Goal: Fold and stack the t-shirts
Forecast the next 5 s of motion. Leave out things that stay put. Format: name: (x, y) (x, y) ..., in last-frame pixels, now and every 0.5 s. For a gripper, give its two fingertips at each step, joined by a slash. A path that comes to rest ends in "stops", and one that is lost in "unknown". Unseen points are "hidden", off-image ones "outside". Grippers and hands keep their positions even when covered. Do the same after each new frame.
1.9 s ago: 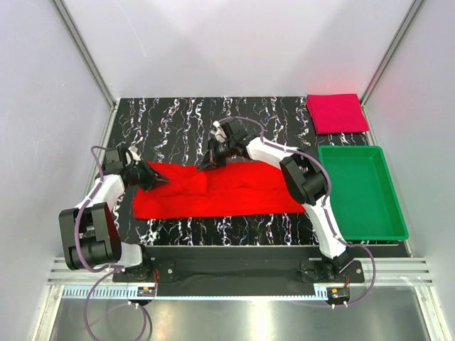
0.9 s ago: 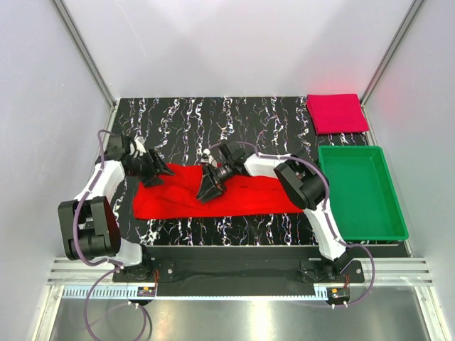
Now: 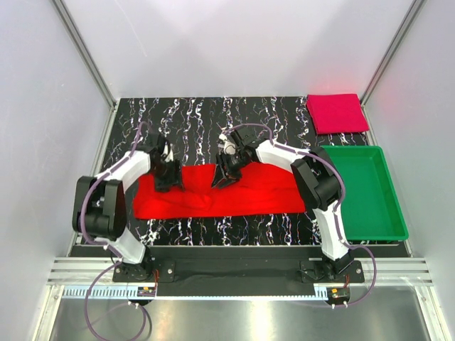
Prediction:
robot's left gripper: (171, 193)/(184, 190) (166, 205)/(179, 200) (167, 192)/(178, 188) (168, 215)/(176, 211) (167, 190)/(174, 186) (167, 193)/(175, 189) (166, 197)/(175, 192) (172, 195)/(172, 194) (172, 192)/(172, 192) (167, 190)/(172, 187) (167, 201)/(174, 198)
robot's right gripper: (213, 187)/(218, 188) (213, 190)/(219, 191) (210, 194)/(216, 195) (210, 194)/(216, 196) (211, 197)/(218, 199) (212, 201)/(219, 203) (209, 199)/(216, 201) (209, 199)/(216, 203) (205, 200)/(209, 202) stops

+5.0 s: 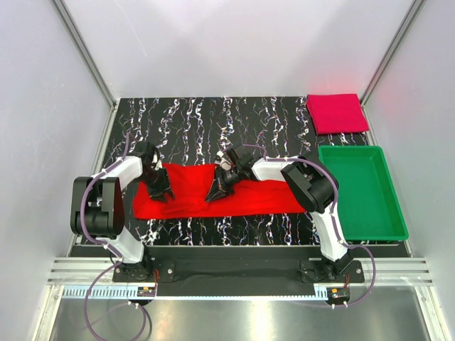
red t-shirt: (219, 190) (219, 190) (219, 190) (219, 190) (219, 190) (219, 190) (219, 190) (218, 189) (211, 181) (209, 167) (210, 160)
robot's left gripper: (167, 201)/(174, 198) (172, 196)/(173, 196) (167, 190)/(167, 190) (166, 186)/(166, 186) (165, 168)/(165, 168) (166, 164)/(166, 164) (155, 156)/(164, 153) (167, 182)/(174, 177) (159, 168)/(166, 162) (163, 132)/(168, 128) (176, 119)/(180, 114)
robot's right gripper: (207, 202)/(207, 202) (207, 202)/(207, 202) (208, 202)/(208, 202) (204, 189)/(204, 189) (209, 173)/(209, 173) (207, 170)/(207, 170) (224, 163)/(232, 165) (241, 185)/(248, 186) (240, 180)/(244, 181) (254, 170)/(256, 171) (257, 193)/(260, 194)

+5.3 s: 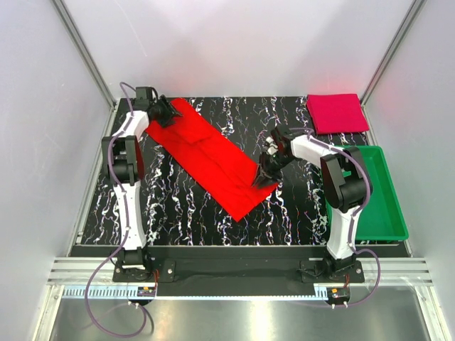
red t-shirt: (211, 159) (214, 159) (214, 169) (217, 175) (213, 178) (213, 177) (216, 171) (217, 165) stops
robot's left gripper: (175, 121)/(181, 115) (188, 123)/(194, 117) (201, 125)/(207, 119) (221, 134)/(227, 129) (199, 119)/(209, 115) (215, 151)/(215, 151) (221, 136)/(221, 136) (208, 140)/(216, 138) (188, 182)/(199, 179) (184, 223)/(195, 217) (191, 227)/(199, 220)
robot's right gripper: (253, 187)/(257, 188) (245, 186)/(249, 188) (233, 213)/(238, 214) (215, 226)/(220, 228) (218, 221)/(226, 223) (235, 212)/(243, 214) (245, 217)/(253, 220) (242, 207)/(251, 210) (243, 211)/(251, 214) (247, 218)/(255, 221) (245, 221)/(252, 224)

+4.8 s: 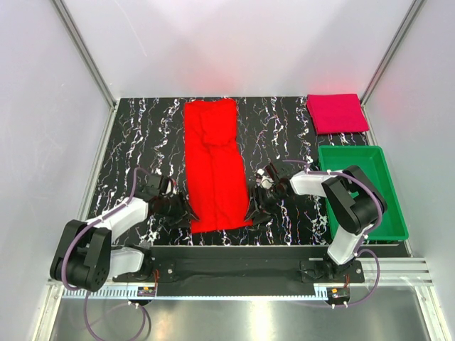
red t-shirt: (215, 167) (215, 167) (215, 167) (217, 169) (217, 173) (217, 164) (217, 154) (216, 152) stops
robot's left gripper: (190, 225)/(198, 220) (191, 229)/(201, 221) (187, 231)/(196, 225) (192, 230)/(192, 230) (185, 235)/(185, 235) (185, 199)/(185, 199) (186, 163)/(186, 163) (184, 158)/(184, 158) (186, 155)/(186, 155) (180, 147)/(185, 145) (198, 169)/(202, 167)
robot's right gripper: (245, 220)/(253, 223) (245, 221)/(252, 224) (246, 221)/(252, 224) (250, 224)/(250, 224) (248, 237)/(248, 237) (244, 206)/(244, 206) (242, 164)/(242, 164) (242, 161)/(242, 161) (242, 158)/(242, 158) (246, 147)/(252, 152) (235, 169)/(237, 170)

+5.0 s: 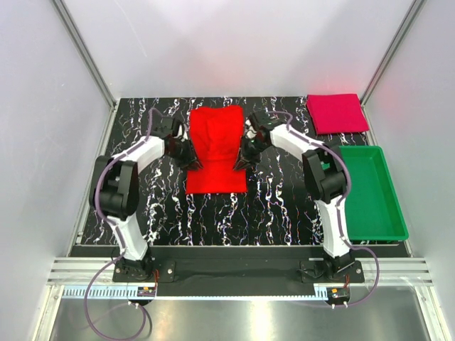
robot's left gripper: (198, 169)/(202, 167) (203, 154)/(206, 152) (194, 132)/(198, 129) (207, 151)/(210, 149) (201, 152)/(203, 150) (196, 145)/(199, 143) (206, 164)/(209, 162) (198, 187)/(200, 186) (194, 182)/(197, 180) (197, 155)/(200, 153) (187, 153)/(191, 150)
robot's right gripper: (235, 169)/(236, 170) (233, 159)/(234, 159) (242, 131)/(243, 132) (219, 157)/(220, 158) (224, 150)/(225, 151) (232, 146)/(233, 148) (231, 144)/(232, 145) (228, 187)/(229, 188) (247, 183)/(249, 184) (235, 151)/(236, 153) (247, 149)/(249, 152)

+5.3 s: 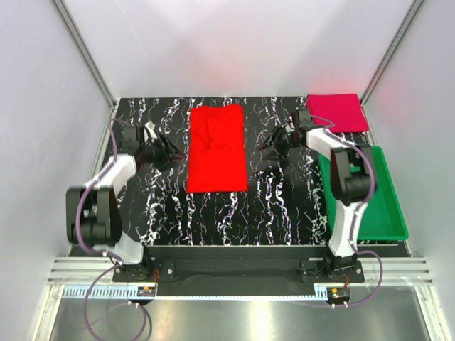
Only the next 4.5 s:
red t-shirt: (217, 149) (217, 149) (217, 149) (217, 150) (216, 153) (216, 155) (222, 170) (225, 182) (224, 177) (224, 166)
robot's left gripper: (178, 164)/(186, 157) (184, 205)/(190, 195) (188, 195)/(191, 188) (188, 192)/(189, 188) (188, 189)/(188, 189) (187, 194)/(187, 194) (192, 212)/(192, 212) (186, 217)/(186, 216) (186, 208)/(186, 208) (195, 155)/(195, 155)
robot's right gripper: (256, 151)/(262, 159) (240, 188)/(247, 197) (243, 184)/(247, 190) (244, 185)/(247, 193) (244, 186)/(246, 190) (247, 193)/(247, 193) (245, 214)/(245, 214) (251, 224)/(251, 224) (251, 219)/(251, 219) (252, 162)/(252, 162)

